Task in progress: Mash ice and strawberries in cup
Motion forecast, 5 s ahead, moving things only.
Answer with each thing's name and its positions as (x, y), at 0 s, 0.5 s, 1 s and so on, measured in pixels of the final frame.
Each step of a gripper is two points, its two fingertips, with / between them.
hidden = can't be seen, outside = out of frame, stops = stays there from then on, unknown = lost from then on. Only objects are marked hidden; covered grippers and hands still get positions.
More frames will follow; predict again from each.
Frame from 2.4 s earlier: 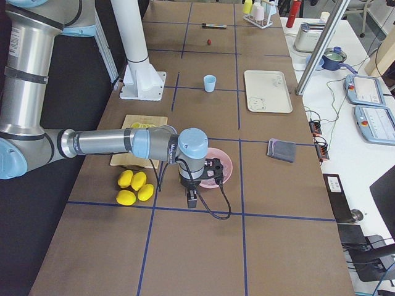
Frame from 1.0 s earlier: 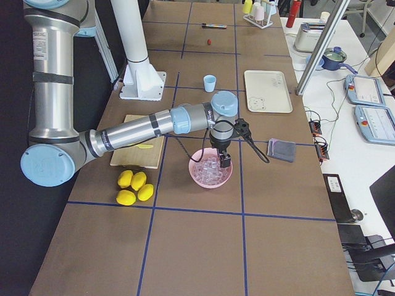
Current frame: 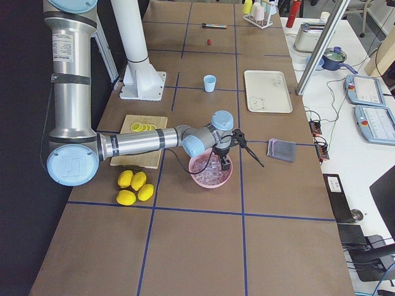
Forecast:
clear ice cube: (217, 168) (217, 168) (217, 168) (217, 168) (217, 168) (217, 168) (219, 166) (219, 148) (219, 120) (219, 93) (217, 80)
robot's right gripper: (217, 155)/(223, 169) (215, 157)/(221, 170) (212, 158)/(218, 170) (211, 158)/(216, 170) (211, 160)/(215, 170) (211, 163)/(214, 168) (213, 162)/(214, 166) (218, 151)/(220, 156) (225, 119)/(226, 123) (221, 88)/(221, 92) (216, 72)/(216, 75)

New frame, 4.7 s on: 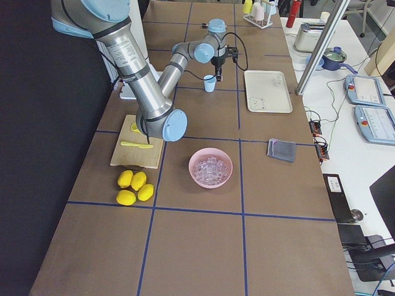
clear ice cube: (219, 80) (215, 79) (211, 78) (209, 78) hidden hidden hidden hidden hidden hidden hidden
robot's right gripper: (219, 79)/(219, 82) (215, 70)/(215, 73) (210, 75)/(210, 78) (209, 72)/(209, 80) (215, 71)/(215, 81) (223, 91)/(224, 103) (219, 122)/(223, 137) (208, 146)/(211, 162) (207, 152)/(206, 168) (205, 153)/(206, 167) (202, 156)/(204, 169)

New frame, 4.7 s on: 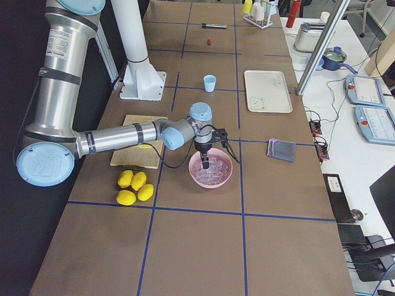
robot's right gripper: (204, 155)/(206, 168) (201, 157)/(203, 169) (200, 162)/(202, 173) (201, 162)/(202, 172) stops

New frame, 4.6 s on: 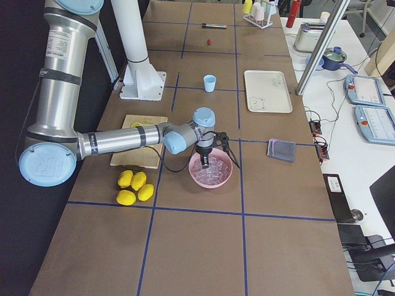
clear ice cube: (206, 167) (205, 166) (205, 166) (209, 156) (217, 137) (225, 117) (225, 88) (219, 80) (212, 75) (208, 77) hidden
robot's right gripper: (203, 160)/(204, 168) (203, 161)/(204, 169) (203, 162)/(204, 167) (204, 160)/(205, 164) (209, 149)/(209, 153) (223, 115)/(223, 119) (224, 85)/(224, 88) (218, 72)/(218, 74) (213, 74)/(212, 76) (209, 74)/(208, 77) (210, 71)/(209, 80)

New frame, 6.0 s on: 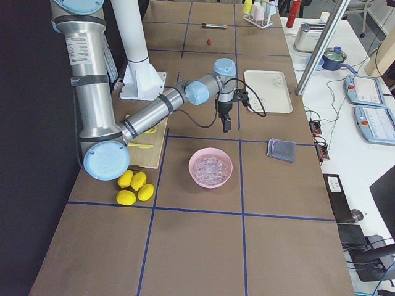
clear ice cube: (211, 175) (211, 175) (211, 175) (211, 175) (211, 175) (213, 165) (216, 153) (217, 133) (214, 95) (212, 80) (210, 79)
robot's right gripper: (221, 120)/(225, 134) (210, 152)/(215, 167) (209, 162)/(213, 176) (207, 164)/(211, 177) (206, 165)/(210, 175) (207, 168)/(208, 174) (208, 163)/(210, 167) (218, 126)/(220, 130) (216, 88)/(216, 91) (209, 72)/(209, 75) (207, 74)/(207, 77)

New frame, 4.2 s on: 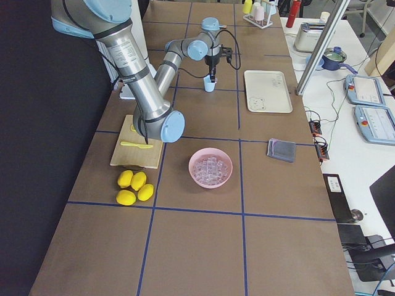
robot's left gripper: outside/(220, 1) outside/(220, 1) outside/(220, 1) outside/(220, 1) outside/(220, 1) outside/(220, 0) outside outside outside/(229, 4) (228, 16)/(225, 22) (218, 30)/(216, 35)
robot's right gripper: (213, 80)/(213, 83) (208, 72)/(207, 75) (208, 75)/(208, 77) (209, 70)/(209, 78) (214, 67)/(213, 77) (233, 82)/(234, 92) (243, 118)/(249, 132) (221, 170)/(228, 189) (201, 192)/(204, 214) stops

